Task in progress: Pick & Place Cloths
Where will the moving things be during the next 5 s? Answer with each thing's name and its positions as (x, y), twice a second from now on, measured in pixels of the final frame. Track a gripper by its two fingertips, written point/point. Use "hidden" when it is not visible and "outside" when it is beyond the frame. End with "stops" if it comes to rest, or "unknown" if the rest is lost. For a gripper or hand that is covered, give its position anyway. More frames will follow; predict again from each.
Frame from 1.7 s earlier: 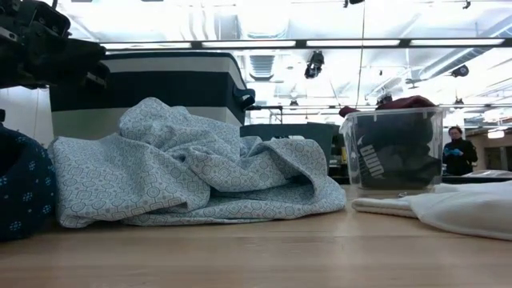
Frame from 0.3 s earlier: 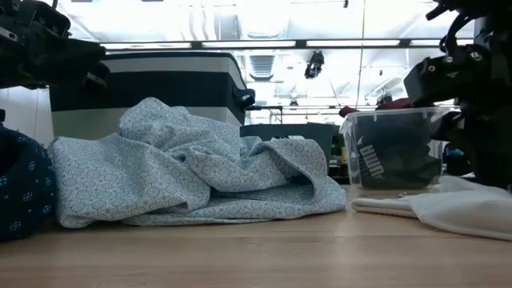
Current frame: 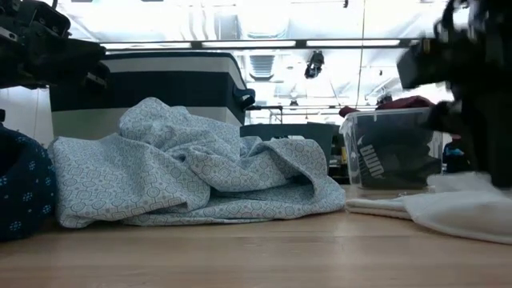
plain white cloth: (474, 183) (446, 140) (337, 75) (307, 77) (290, 91) (288, 110) hidden hidden hidden hidden hidden
robot's right gripper: (503, 187)/(493, 188) (419, 109)/(418, 109) (330, 26)/(330, 26) outside (294, 59)/(294, 59) (289, 88)/(291, 88) (302, 92)/(303, 98) (406, 85)/(390, 97) (462, 141)/(432, 148) (456, 192)/(432, 189) (439, 205)/(429, 204)

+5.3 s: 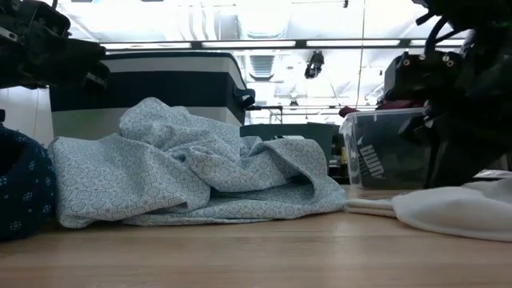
white sock with blue stripes: (448, 210) (418, 189) (384, 152) (336, 92) (294, 54) (294, 70) (299, 98) hidden hidden hidden hidden
robot's right gripper: (430, 200)/(429, 200) (370, 144)/(370, 144) (351, 87)/(351, 87) (307, 7)/(307, 7) outside (292, 10)/(292, 10) (295, 58)/(295, 58) (289, 76)/(292, 76) (286, 77)/(293, 77) (344, 65)/(338, 76) (504, 70)/(467, 89)

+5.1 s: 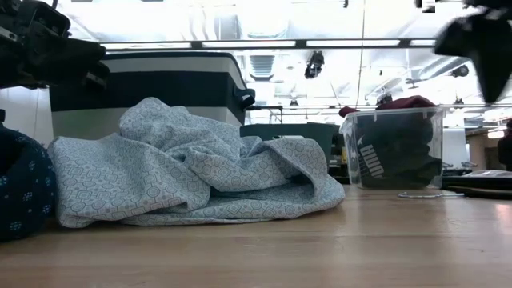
gray sock: hidden hidden hidden (470, 122) (310, 34) (298, 86) hidden hidden hidden hidden hidden
robot's left gripper: (101, 55)/(96, 52) (101, 55)/(96, 52) (101, 55)/(96, 52) (101, 55)/(96, 52) (101, 55)/(96, 52) (101, 55)/(96, 52) (101, 55)/(96, 52) (110, 54)/(106, 52) (108, 14)/(104, 9) outside outside
robot's right gripper: outside/(496, 102) outside outside (447, 102)/(446, 102) (323, 13)/(323, 13) (307, 69)/(307, 69) (294, 93)/(295, 93) (291, 109)/(300, 108) (278, 83)/(283, 83) (288, 34)/(288, 34) (358, 49)/(358, 49)

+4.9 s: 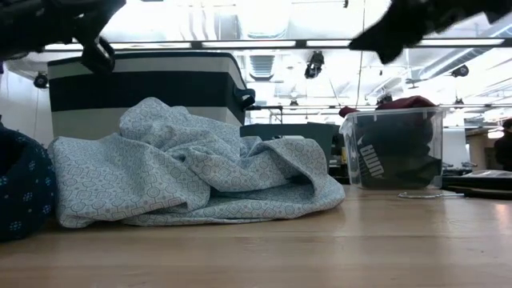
light blue patterned shirt: (190, 173) (190, 173) (190, 173) (190, 173) (190, 174) (194, 184) (185, 173) (185, 152) (191, 119) (169, 100) (156, 92)
robot's left gripper: (124, 5)/(121, 0) outside (192, 9)/(190, 3) (215, 50)/(213, 34) (203, 109)/(203, 97) (198, 190)/(197, 196) (201, 212)/(201, 213) (195, 83)/(195, 82) outside outside outside
robot's right gripper: (348, 46)/(348, 46) (389, 46)/(389, 46) (408, 50)/(408, 50) (409, 91)/(409, 91) (407, 83)/(407, 83) stops

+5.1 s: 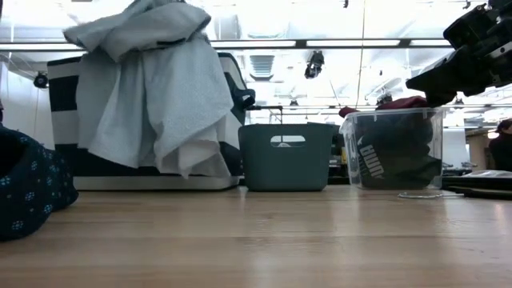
light blue patterned shirt: (154, 90) (152, 99) (150, 107) (150, 107) (150, 107) (150, 109) (149, 108) (148, 103) stops
robot's left gripper: (157, 8)/(160, 11) (165, 59)/(170, 61) (165, 24)/(179, 22) (164, 8)/(167, 20) (166, 69)/(163, 101) (186, 98)/(177, 129) (191, 104)/(191, 105) (195, 30)/(195, 30) outside (159, 15)/(161, 17) (148, 10)/(160, 13)

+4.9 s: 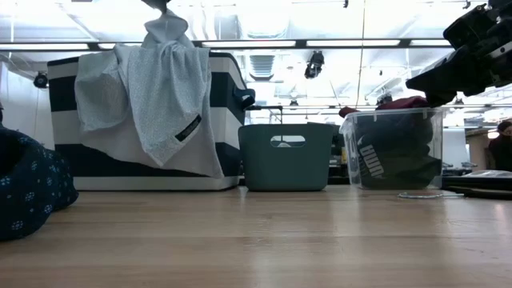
light blue patterned shirt: (149, 98) (149, 105) (149, 105) (150, 105) (151, 105) (153, 105) (154, 97) (155, 83) (156, 69) (156, 70) (154, 77)
robot's left gripper: (151, 10)/(161, 14) (142, 5)/(156, 2) (123, 29)/(136, 19) (103, 81)/(117, 76) (111, 101)/(127, 95) (130, 91)/(146, 88) (147, 82)/(147, 82) outside outside (169, 20)/(170, 20) (164, 35)/(173, 34)

